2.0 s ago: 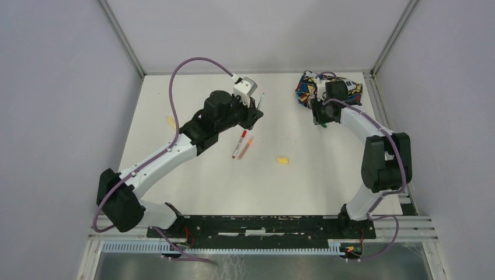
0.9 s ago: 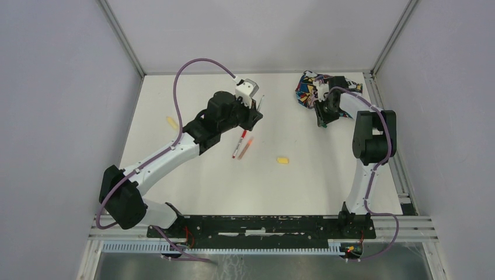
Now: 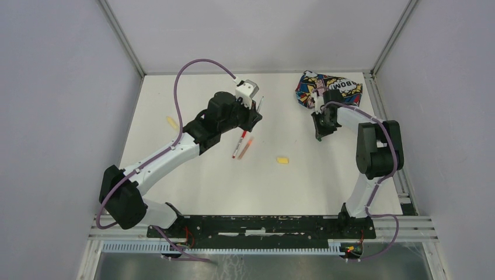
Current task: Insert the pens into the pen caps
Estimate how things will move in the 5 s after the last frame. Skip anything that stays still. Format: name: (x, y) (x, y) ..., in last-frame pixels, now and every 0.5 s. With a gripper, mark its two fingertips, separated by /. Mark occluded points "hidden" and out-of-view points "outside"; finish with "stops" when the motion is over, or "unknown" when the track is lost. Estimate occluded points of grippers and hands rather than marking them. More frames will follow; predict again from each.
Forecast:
white marker pen: (258, 111) (258, 111) (258, 111) (259, 113) (262, 115) (267, 120) (272, 124) stops
green pen cap: (319, 137) (319, 139) (319, 139) (315, 132) (306, 120) (299, 109) (294, 104) (289, 104) (286, 105) stops
robot's left gripper: (260, 116)/(261, 116) (260, 116)/(261, 116) (260, 116)/(261, 116) (261, 116)/(262, 117) (266, 118)/(267, 119) (270, 120)/(271, 121) (278, 128)/(279, 129) stops
robot's right gripper: (318, 137)/(320, 136) (318, 140)/(322, 139) (318, 139)/(322, 138) (316, 130)/(317, 130) (304, 119)/(305, 118) (303, 108)/(303, 108) (295, 102)/(296, 101) (289, 104)/(289, 103) (286, 105)/(287, 104) stops

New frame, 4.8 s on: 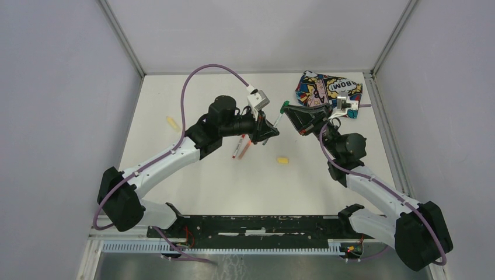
green pen cap: (284, 107) (284, 105) (286, 100) (285, 104) (284, 108) (282, 110) (280, 112) (280, 113) (281, 116) (280, 118) (279, 120)
robot's right gripper: (284, 106)/(285, 106) (285, 102)/(286, 101) (287, 97)/(288, 96) (285, 103)/(286, 103) (285, 106)/(286, 105) (281, 110)/(282, 109) (277, 122)/(280, 119) (285, 112)/(294, 108) (280, 104)/(288, 99) (277, 105)/(280, 103) (276, 108)/(277, 107)

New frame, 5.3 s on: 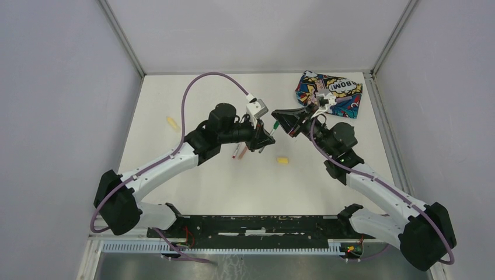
white marker pen: (268, 137) (268, 138) (266, 147) (262, 134) (242, 126) (227, 134) (228, 142) (230, 142) stops
green pen cap: (277, 124) (278, 125) (276, 133) (271, 122) (248, 112) hidden hidden hidden hidden (239, 132) (239, 132)
robot's left gripper: (274, 138)/(274, 139) (274, 137)/(275, 138) (272, 145)/(272, 146) (272, 126)/(272, 126) (246, 123)/(247, 124) (227, 137)/(228, 137) (228, 144)/(229, 145) (232, 144)/(233, 144) (231, 143)/(235, 144) (224, 130)/(229, 132) (178, 110)/(189, 106)
robot's right gripper: (272, 113)/(274, 112) (273, 114)/(275, 113) (273, 122)/(274, 121) (278, 110)/(290, 102) (288, 116)/(304, 110) (281, 139)/(296, 132) (279, 144)/(294, 137) stops

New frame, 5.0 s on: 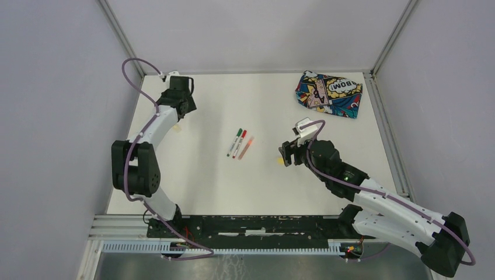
yellow highlighter pen: (173, 125) (173, 125) (174, 125) (176, 125) (191, 121) (234, 116) (271, 127) (279, 128) (280, 128) (281, 127) (284, 118)
robot's left gripper: (177, 111)/(189, 107) (166, 122)/(176, 115) (169, 127)/(177, 121) (171, 124)/(176, 121) (182, 125)/(185, 123) (231, 115)/(236, 114) (268, 128)/(273, 128) (276, 129)/(281, 129) (279, 129)/(283, 130) (280, 129)/(284, 130) (279, 123)/(290, 128)
robot's right gripper: (280, 148)/(296, 138) (281, 152)/(297, 143) (280, 153)/(297, 143) (280, 153)/(296, 144) (279, 154)/(295, 145) (276, 140)/(291, 135) (272, 142)/(282, 139) (272, 142)/(280, 140) (273, 142)/(277, 141) (275, 140)/(277, 140) (280, 132)/(281, 131)

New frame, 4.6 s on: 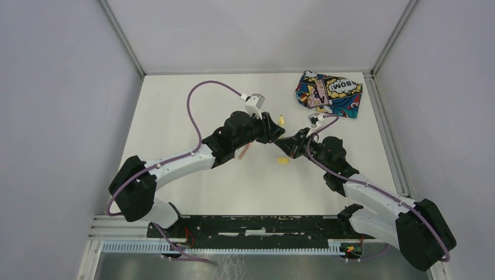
yellow highlighter pen: (281, 127) (285, 115) (282, 118) (281, 119) (279, 115) (267, 106) (249, 98) (233, 93) (227, 94) stops
robot's left gripper: (279, 129)/(285, 130) (277, 116)/(288, 123) (280, 117)/(286, 127) (290, 121)/(292, 127) (291, 122)/(292, 125) (281, 113)/(283, 115) (254, 96)/(257, 98) (239, 99)/(242, 100) (233, 99)/(236, 99) stops
robot's right gripper: (276, 140)/(277, 140) (280, 127)/(281, 126) (275, 131)/(275, 129) (274, 132)/(274, 129) (274, 131)/(274, 128) (275, 137)/(279, 127) (288, 141)/(297, 137) (275, 165)/(289, 164) (272, 167)/(290, 167) (269, 160)/(286, 160) (265, 156)/(282, 154)

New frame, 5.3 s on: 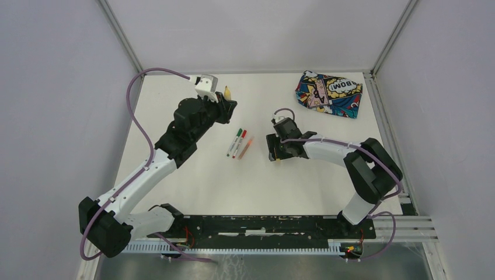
yellow highlighter pen: (227, 97) (227, 97) (227, 97) (227, 97) (228, 98) (239, 101) (270, 116) (281, 126) stops
yellow pen cap: (277, 159) (281, 158) (285, 161) (287, 161) (286, 153) hidden (305, 106) (298, 107) (294, 107) (290, 110) (288, 112)
robot's left gripper: (233, 101)/(236, 102) (232, 101)/(235, 102) (231, 102)/(234, 102) (231, 102)/(234, 103) (231, 102)/(234, 103) (244, 106)/(247, 107) (280, 121)/(282, 123) (286, 129)/(288, 131) stops
robot's right gripper: (271, 157)/(284, 154) (278, 155)/(283, 153) (283, 160)/(289, 158) (284, 162)/(291, 158) (285, 160)/(288, 158) (281, 120)/(285, 118) (304, 104)/(308, 104) (296, 102)/(299, 102) (294, 103)/(297, 103) (290, 106)/(293, 106) (287, 108)/(290, 107)

